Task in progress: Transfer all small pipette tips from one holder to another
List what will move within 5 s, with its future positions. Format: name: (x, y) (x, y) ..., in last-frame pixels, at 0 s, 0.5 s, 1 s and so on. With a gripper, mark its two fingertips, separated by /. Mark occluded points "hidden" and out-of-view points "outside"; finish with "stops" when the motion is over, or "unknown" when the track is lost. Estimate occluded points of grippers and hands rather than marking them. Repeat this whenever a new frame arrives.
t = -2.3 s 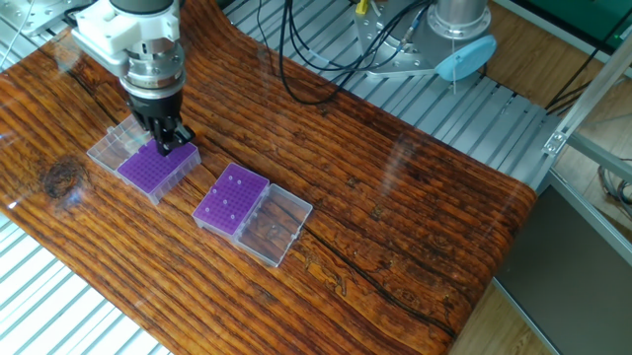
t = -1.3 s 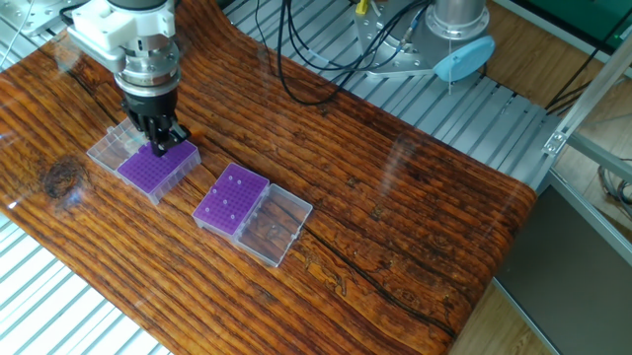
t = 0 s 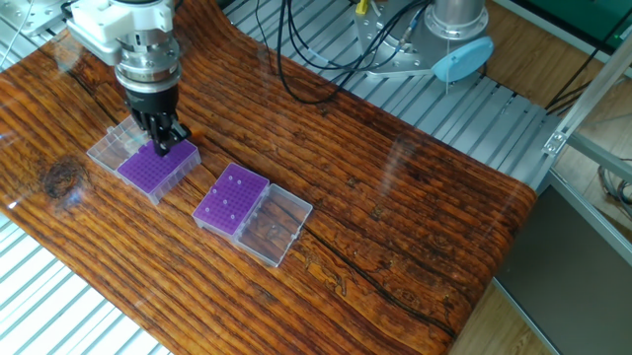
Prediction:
gripper: (164, 152)/(163, 152) (164, 153)/(163, 153) (167, 156)/(166, 156) (172, 157)/(167, 153) (179, 153)/(170, 148) (182, 151)/(173, 145) (181, 147)/(173, 142) (184, 139)/(176, 133) (192, 138)/(186, 133) (209, 154)/(203, 148) (220, 165)/(214, 160)

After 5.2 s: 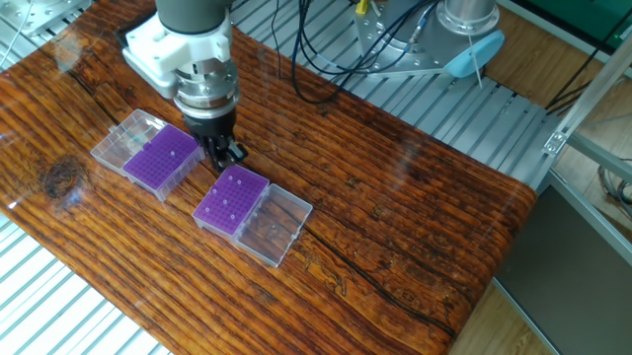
gripper: (223, 169)/(217, 164) (226, 176)/(220, 170) (228, 180)/(221, 174) (228, 182)/(221, 175) stops

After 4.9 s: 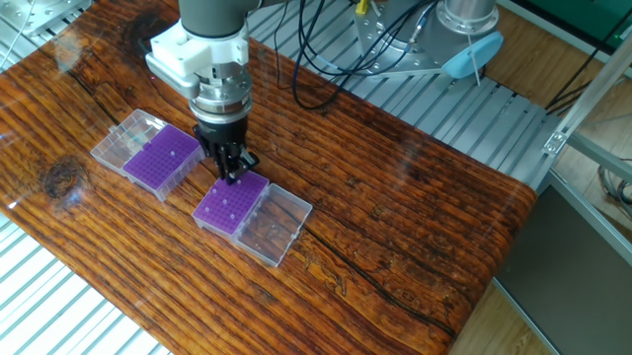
small clear pipette tip: (231, 178) (228, 178) (225, 177) (222, 176) (219, 175) (216, 173) (213, 168) (205, 161) (190, 153) (174, 146) (164, 142)
gripper: (233, 182)/(225, 175) (233, 180)/(225, 174) (226, 175)/(225, 175) (221, 175)/(221, 174) (219, 172)/(219, 172) (216, 168)/(216, 167) (214, 161)/(214, 161) (211, 155)/(211, 155) (193, 147)/(193, 147) (175, 140)/(175, 140) (164, 134)/(163, 134)

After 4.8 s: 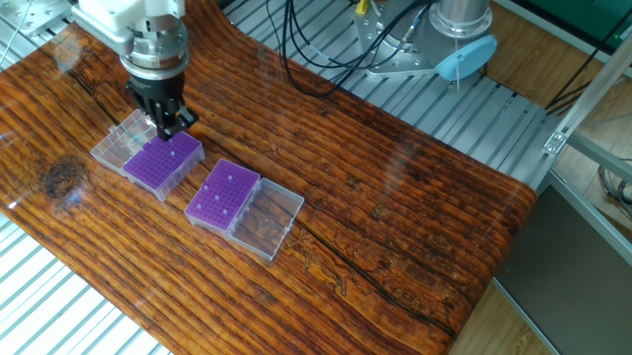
gripper: (167, 136)/(167, 136) (159, 132)/(159, 132) (157, 130)/(156, 130) (158, 132)/(157, 131) (159, 135)/(158, 135) (160, 138)/(159, 137) (160, 139)/(160, 139) (161, 142)/(160, 142) (167, 145)/(164, 143) (178, 146)/(170, 142) (182, 145)/(173, 141)

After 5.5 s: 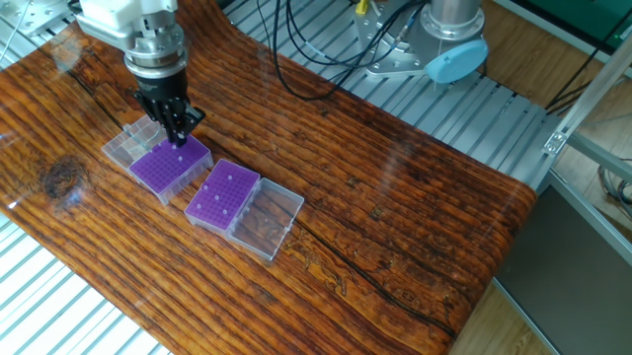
gripper: (184, 144)/(174, 140) (191, 151)/(182, 146) (201, 159)/(193, 154) (213, 173)/(205, 166) (225, 180)/(216, 173) (231, 183)/(223, 177) stops

